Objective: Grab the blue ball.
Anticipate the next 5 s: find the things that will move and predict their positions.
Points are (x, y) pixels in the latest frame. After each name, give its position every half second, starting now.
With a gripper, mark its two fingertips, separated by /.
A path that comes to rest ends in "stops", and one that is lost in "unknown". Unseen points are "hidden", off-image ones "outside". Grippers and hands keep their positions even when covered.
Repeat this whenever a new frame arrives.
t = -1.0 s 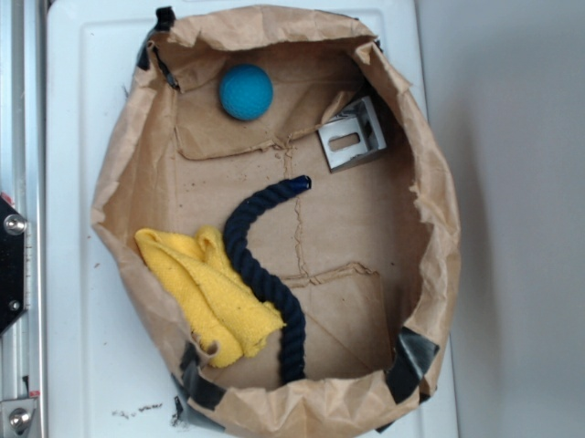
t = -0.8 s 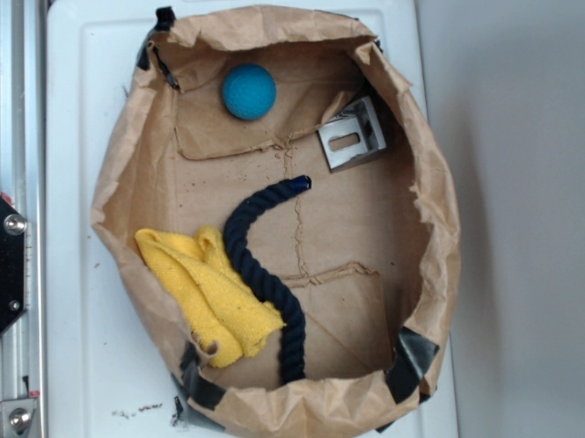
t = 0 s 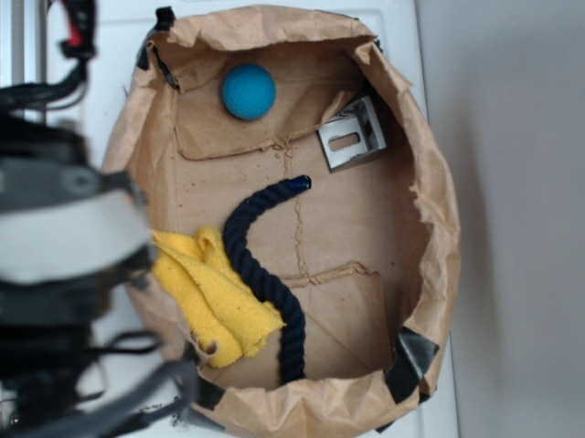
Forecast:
black robot gripper: (23, 260)/(123, 265) (103, 233)/(207, 238) (133, 224)/(238, 228) (142, 220)/(248, 224) (178, 201)/(283, 205) (257, 198)/(362, 207) (238, 184)/(343, 192) (220, 171)/(325, 177) (201, 157)/(306, 162) (203, 153)/(308, 159) (201, 149)/(306, 158)

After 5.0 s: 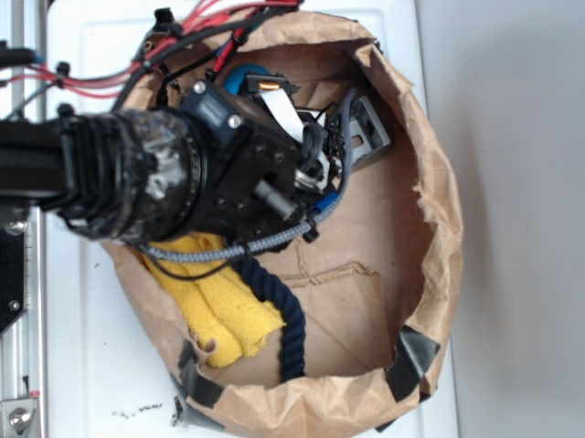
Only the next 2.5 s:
black robot gripper: (201, 149)/(306, 158) (192, 146)/(297, 152) (208, 144)/(312, 148) (215, 140)/(317, 146) (221, 137)/(323, 144) (227, 133)/(328, 142)

